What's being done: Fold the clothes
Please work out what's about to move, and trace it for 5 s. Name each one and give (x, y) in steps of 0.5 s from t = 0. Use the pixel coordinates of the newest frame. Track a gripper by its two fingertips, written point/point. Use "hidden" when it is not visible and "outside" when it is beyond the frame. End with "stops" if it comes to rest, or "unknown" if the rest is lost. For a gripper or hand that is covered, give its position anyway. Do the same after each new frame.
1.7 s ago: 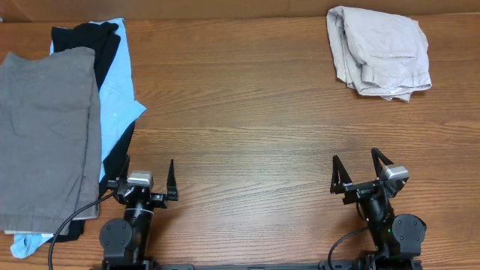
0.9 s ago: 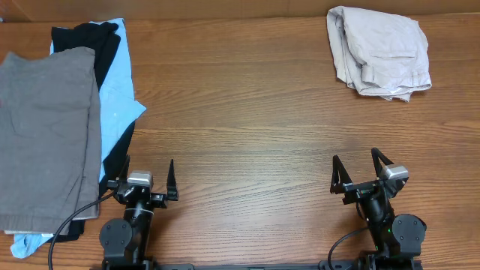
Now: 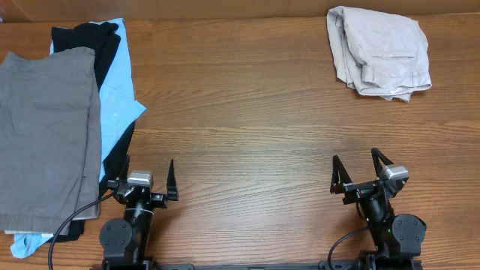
robot's left gripper: (130, 157)/(171, 161) (130, 157)/(171, 161) (130, 157)/(171, 161) (130, 157)/(171, 161) (130, 155)/(172, 159) (115, 147)/(161, 150) (106, 89)/(156, 98) (126, 64)/(168, 72) (138, 70)/(175, 75) (87, 67)/(124, 63) (75, 113)/(95, 108)
robot's right gripper: (335, 156)/(372, 149) (335, 156)/(372, 149) (335, 156)/(372, 149) (335, 156)/(372, 149) (335, 156)/(372, 149) (349, 152)/(389, 140) (349, 136)/(390, 120) (330, 80)/(362, 79) (314, 85)/(341, 89) (312, 93)/(338, 98) (312, 98)/(337, 104)

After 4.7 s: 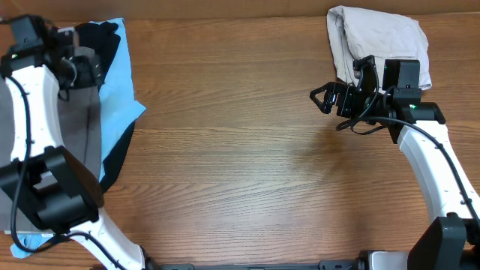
grey shorts: (45, 141) (45, 141) (45, 141) (45, 141) (45, 141) (45, 141) (76, 136) (153, 122) (209, 116) (222, 119) (222, 119)
robot's left gripper: (70, 82)/(103, 75) (72, 119)/(93, 114) (72, 122)/(92, 118) (80, 127)/(92, 125) (82, 128)/(92, 126) (89, 130)/(90, 130) (108, 110)/(108, 110) (240, 75)/(240, 75) (310, 88)/(338, 101) (216, 38)/(247, 36) (178, 46)/(211, 46)
robot's right gripper: (312, 95)/(338, 101) (312, 100)/(336, 106) (312, 101)/(336, 107) (312, 103)/(336, 109) (312, 103)/(336, 109) (312, 103)/(336, 109) (313, 101)/(336, 106) (340, 85)/(360, 97) (394, 75)/(415, 94) (356, 87)/(382, 99) (298, 144)/(323, 152)

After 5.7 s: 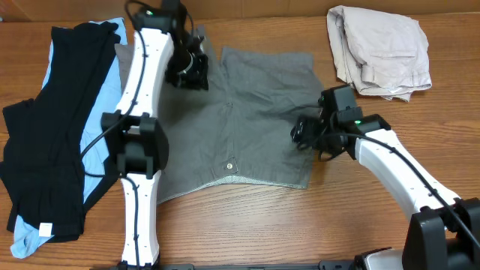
grey shorts: (222, 119) (222, 119) (222, 119) (224, 120) (223, 152) (223, 152) (223, 152) (223, 152) (247, 152) (276, 151) (274, 151)
robot's left gripper: (202, 87)/(208, 87) (212, 97)/(212, 97) (205, 93)/(218, 92) (194, 91)/(209, 90) (189, 92)/(205, 91) (185, 92)/(203, 91) (191, 92)/(210, 92) (191, 91)/(210, 91) (193, 91)/(212, 91) (218, 93)/(239, 97) (184, 112)/(200, 111)
robot's right gripper: (293, 134)/(317, 142) (312, 128)/(335, 136) (297, 164)/(314, 168) (297, 187)/(297, 187) (256, 240)/(263, 240) (285, 148)/(309, 157) (327, 116)/(346, 127) (332, 118)/(335, 119) (372, 145)/(372, 145) (404, 162)/(410, 170) (390, 145)/(409, 166)

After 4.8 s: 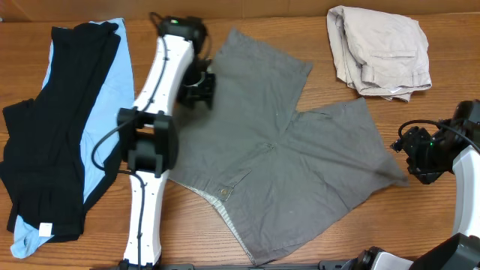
grey shorts: (274, 151) (274, 151) (265, 137) (252, 124) (252, 124) (252, 124) (252, 124) (253, 130) (255, 137) stops
robot's left gripper: (197, 107)/(213, 107) (188, 129)/(205, 129) (184, 101)/(207, 104) (180, 62)/(206, 70) (213, 27)/(240, 33) (276, 49)/(300, 61) (280, 68)/(303, 79) (284, 96)/(307, 106) (266, 116)/(288, 128) (264, 69)/(286, 84) (283, 75)/(303, 91)
robot's right gripper: (392, 147)/(409, 167) (391, 141)/(410, 163) (392, 138)/(412, 160) (393, 135)/(413, 158) (391, 132)/(411, 154) (390, 133)/(411, 156) (390, 133)/(411, 156) (389, 134)/(410, 157) (385, 144)/(406, 167) (385, 147)/(408, 172) (385, 147)/(408, 172)

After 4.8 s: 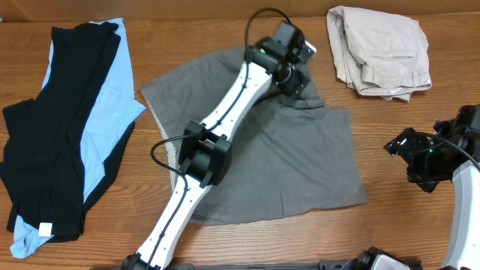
grey shorts: (254, 138) (254, 138) (257, 135) (258, 133) (258, 133) (258, 133) (258, 133) (256, 126) (252, 121) (249, 119) (249, 119)
robot's left gripper: (282, 70)/(302, 87) (289, 65)/(310, 79) (300, 48)/(325, 59) (281, 40)/(307, 48) (182, 33)/(219, 31) (130, 74)/(163, 66) (146, 90)/(167, 86) (164, 71)/(167, 71) (161, 43)/(177, 42) (154, 45)/(185, 41) (156, 19)/(189, 13)
robot's right gripper: (385, 147)/(408, 172) (385, 148)/(408, 172) (384, 148)/(408, 172) (391, 130)/(417, 152) (381, 116)/(413, 132) (352, 116)/(385, 126) (352, 115)/(385, 125) (357, 125)/(394, 138) (367, 129)/(408, 142) (387, 123)/(435, 138) (388, 125)/(434, 142)

